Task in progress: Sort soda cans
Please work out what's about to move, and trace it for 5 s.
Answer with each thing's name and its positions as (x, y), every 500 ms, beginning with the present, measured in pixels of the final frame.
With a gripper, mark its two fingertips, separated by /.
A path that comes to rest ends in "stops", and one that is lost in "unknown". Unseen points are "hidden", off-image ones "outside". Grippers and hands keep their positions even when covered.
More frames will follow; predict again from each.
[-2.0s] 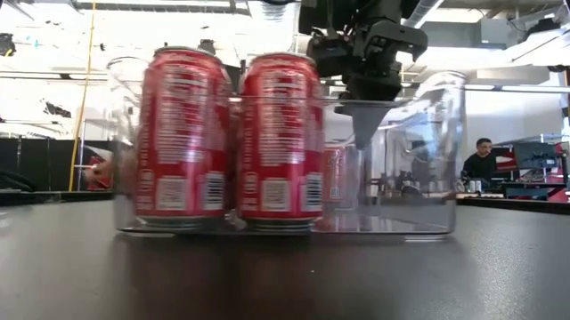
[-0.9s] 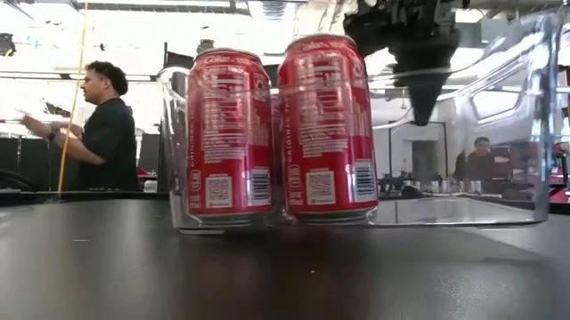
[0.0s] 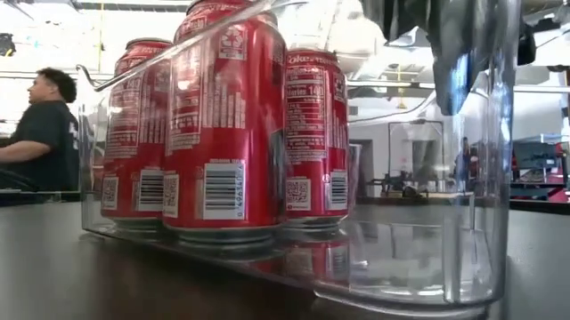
clear bin of red Coke cans: (301, 153) (299, 155) (299, 155) (299, 155) (299, 155) (299, 155) (353, 152) (391, 150) (422, 149) (453, 148) (459, 148)
robot's left gripper: outside outside outside outside outside (4, 70)/(4, 70) (162, 127)/(162, 127) (231, 146)/(231, 146) (274, 166)/(274, 166) (316, 154)/(316, 154) (306, 150)/(306, 150)
robot's right gripper: (447, 103)/(449, 105) (412, 86)/(441, 114) (411, 33)/(429, 60) (418, 63)/(420, 68) (426, 54)/(426, 54) (475, 83)/(475, 83) (549, 91)/(549, 91) (548, 78)/(548, 78) (492, 94)/(492, 94) (499, 100)/(514, 109) (470, 99)/(485, 107)

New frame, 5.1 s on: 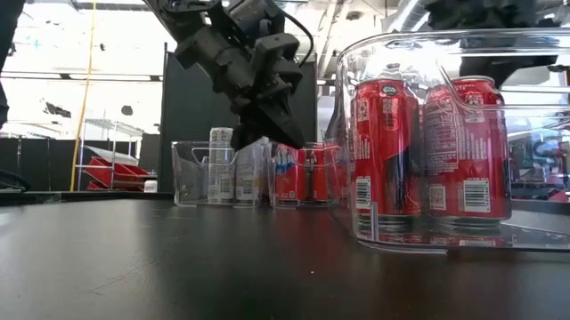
clear bin of red Coke cans: (459, 148) (459, 148) (459, 148) (459, 148) (459, 148) (459, 148) (459, 148) (459, 148) (458, 148) (457, 154) (457, 163)
robot's left gripper: (302, 147)/(302, 147) (272, 123)/(272, 123) (249, 123)/(249, 123) (255, 122)/(255, 122) (275, 113)/(275, 113) (270, 120)/(270, 120) (267, 123)/(272, 117) (266, 124)/(273, 117) (267, 122)/(274, 116) (266, 123)/(273, 117) (263, 125)/(270, 119)
robot's right gripper: (463, 99)/(477, 106) (444, 123)/(451, 127) (440, 130)/(447, 133) (394, 118)/(394, 119) (396, 126)/(394, 129) (394, 133)/(392, 135) (388, 128)/(386, 130) (396, 131)/(393, 136) (408, 148)/(408, 148) (423, 151)/(423, 151) (440, 150)/(440, 150)

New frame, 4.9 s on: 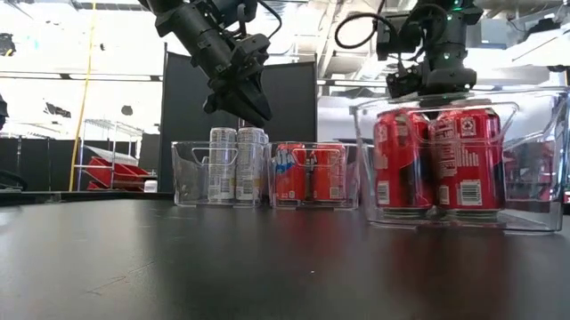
clear bin of red Coke cans: (459, 162) (450, 169) (430, 172) (421, 174) (413, 175) (406, 176) stops
robot's left gripper: (263, 125)/(270, 119) (263, 126)/(269, 120) (256, 132)/(263, 126) (253, 134)/(261, 128) (253, 135)/(260, 129) (250, 137)/(258, 131) (248, 138)/(256, 133) (250, 137)/(258, 131) (252, 135)/(260, 129) stops
robot's right gripper: (440, 150)/(440, 150) (435, 155)/(435, 155) (414, 164)/(414, 164) (397, 165)/(397, 165) (383, 165)/(383, 165) (381, 168)/(382, 168) (377, 167)/(382, 166) (388, 147)/(395, 147) (418, 119)/(423, 121) (429, 145)/(429, 145) (419, 172)/(419, 172)

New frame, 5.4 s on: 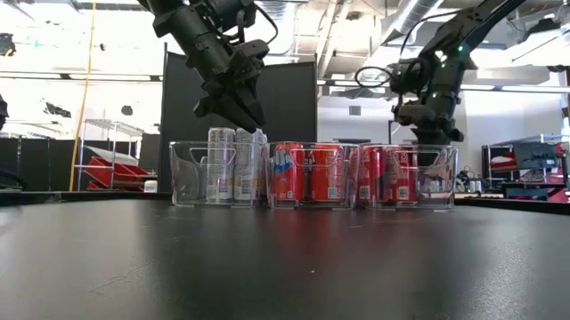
robot's left gripper: (255, 131)/(263, 125) (255, 132)/(263, 126) (255, 132)/(263, 125) (254, 132)/(262, 126) (249, 136)/(256, 130) (248, 136)/(255, 132) (249, 129)/(256, 123) (230, 84)/(237, 77) (222, 79)/(228, 73) stops
robot's right gripper: (419, 169)/(419, 169) (389, 163)/(389, 163) (378, 166)/(378, 166) (379, 143)/(379, 143) (434, 134)/(434, 134) (444, 149)/(445, 149) (435, 163)/(436, 163) (434, 183)/(434, 183) (420, 188)/(421, 188) (411, 181)/(412, 182) (417, 148)/(417, 149)

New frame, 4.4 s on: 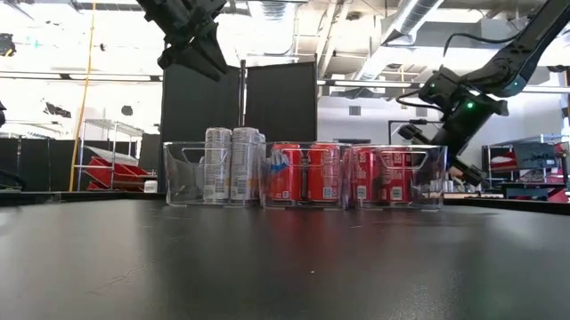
robot's left gripper: (222, 79)/(228, 73) (223, 78)/(230, 71) (255, 115)/(259, 110) (306, 151)/(311, 148) (320, 154)/(326, 151) (312, 118)/(316, 113) (209, 157)/(209, 156) (229, 154)/(229, 154) (243, 146)/(244, 146) (244, 97)/(244, 96) (234, 40)/(234, 40)
robot's right gripper: (412, 182)/(412, 182) (417, 157)/(417, 158) (406, 96)/(406, 96) (403, 66)/(403, 66) (402, 78)/(402, 78) (446, 144)/(446, 144) (455, 161)/(455, 161) (448, 172)/(448, 172) (441, 171)/(441, 171) (427, 136)/(428, 136) (397, 12)/(397, 12)

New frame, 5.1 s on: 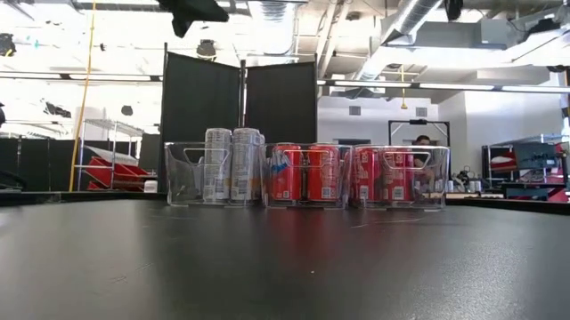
robot's left gripper: (232, 26)/(232, 25) outside (182, 17)/(182, 17) (167, 42)/(167, 42) (159, 54)/(159, 54) (150, 48)/(150, 48) (133, 49)/(133, 49) (124, 74)/(124, 74) (124, 73)/(124, 73) (129, 76)/(129, 76) (130, 68)/(130, 68)
robot's right gripper: outside outside outside outside (471, 8)/(471, 8) (457, 31)/(457, 31) (456, 42)/(456, 42) (453, 54)/(453, 54) (457, 61)/(457, 61) (449, 68)/(449, 68) (449, 63)/(449, 63)

